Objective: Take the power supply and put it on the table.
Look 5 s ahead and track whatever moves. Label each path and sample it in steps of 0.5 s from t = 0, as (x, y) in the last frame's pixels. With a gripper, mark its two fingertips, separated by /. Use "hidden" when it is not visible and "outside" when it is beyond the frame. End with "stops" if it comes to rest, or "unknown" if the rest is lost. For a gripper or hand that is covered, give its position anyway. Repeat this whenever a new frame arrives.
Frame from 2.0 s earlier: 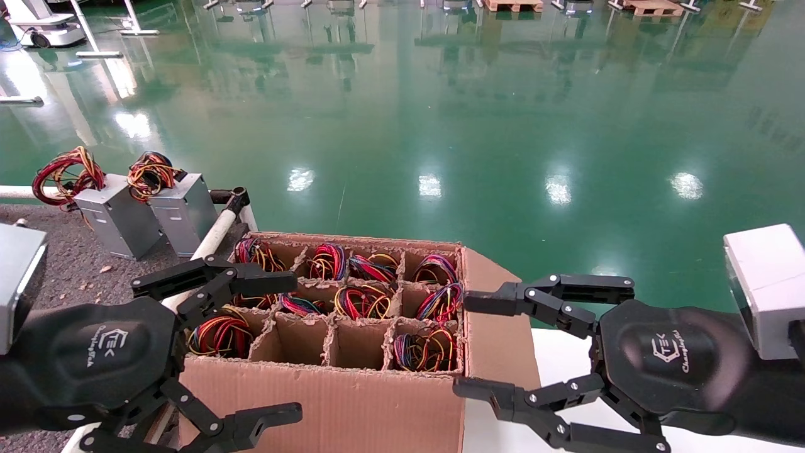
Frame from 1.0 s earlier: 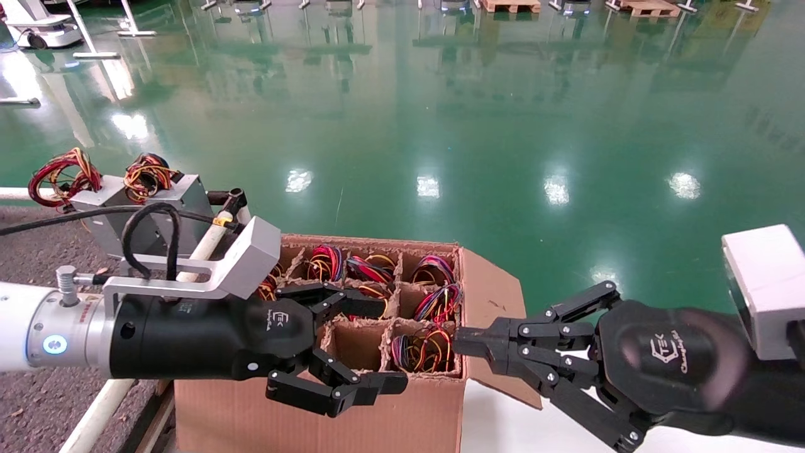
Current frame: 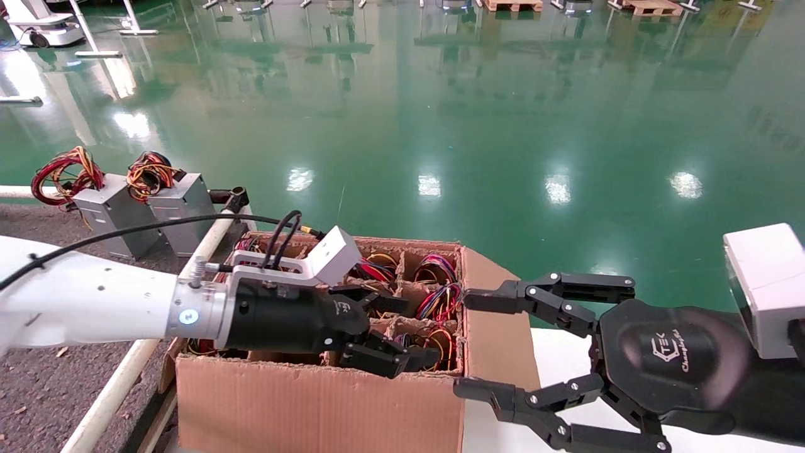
grey power supply with coloured cables: (423, 360) (423, 360) (423, 360) (423, 360) (423, 360) (423, 360) (423, 358) (423, 354) (420, 323) (383, 249) (288, 167)
robot's left gripper: (447, 302)/(425, 261) (449, 309)/(425, 278) (449, 315)/(425, 286) (459, 316)/(434, 289) (455, 316)/(433, 288) (447, 311)/(431, 293) (439, 303)/(434, 296) (436, 260)/(435, 258) (431, 195)/(429, 194) (394, 71)/(393, 71) outside
robot's right gripper: (482, 311)/(487, 266) (490, 333)/(498, 250) (496, 342)/(505, 244) stops

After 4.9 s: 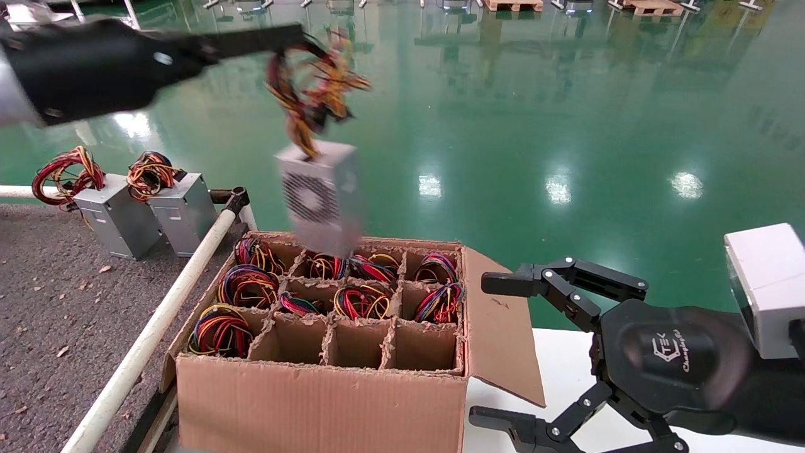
grey power supply with coloured cables: (320, 161) (200, 185) (182, 184) (171, 181) (119, 189) (131, 211) (158, 215) (163, 219) (161, 226) (160, 232) (160, 234)
robot's left gripper: outside (179, 12)/(177, 12) (150, 23)/(148, 23) (126, 6)/(124, 6) (89, 21)/(87, 21) (103, 60)/(101, 60) (142, 68)/(140, 67) (156, 86)/(154, 85) (162, 100)/(159, 99) (163, 100)/(158, 98) (167, 101)/(149, 92)

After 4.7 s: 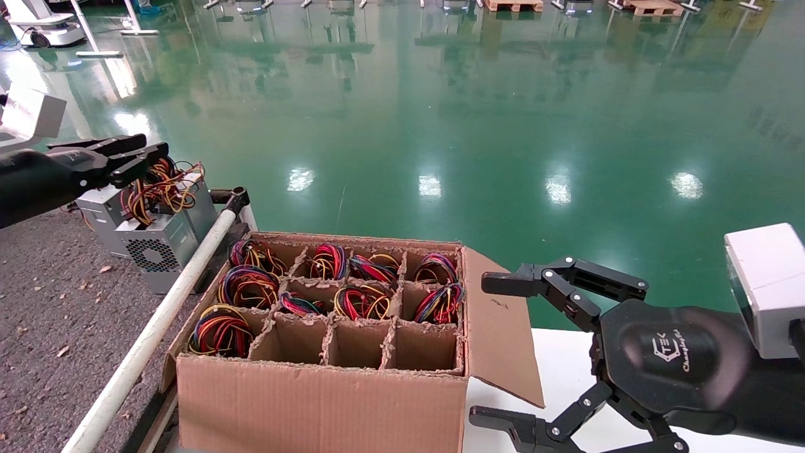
robot's left gripper: (165, 101)/(155, 97) (164, 83)/(135, 68) outside (174, 7)/outside (224, 72)/(183, 21) (275, 189)/(250, 118) (307, 348)/(301, 245) (308, 363)/(304, 256) (307, 352)/(301, 248) stops

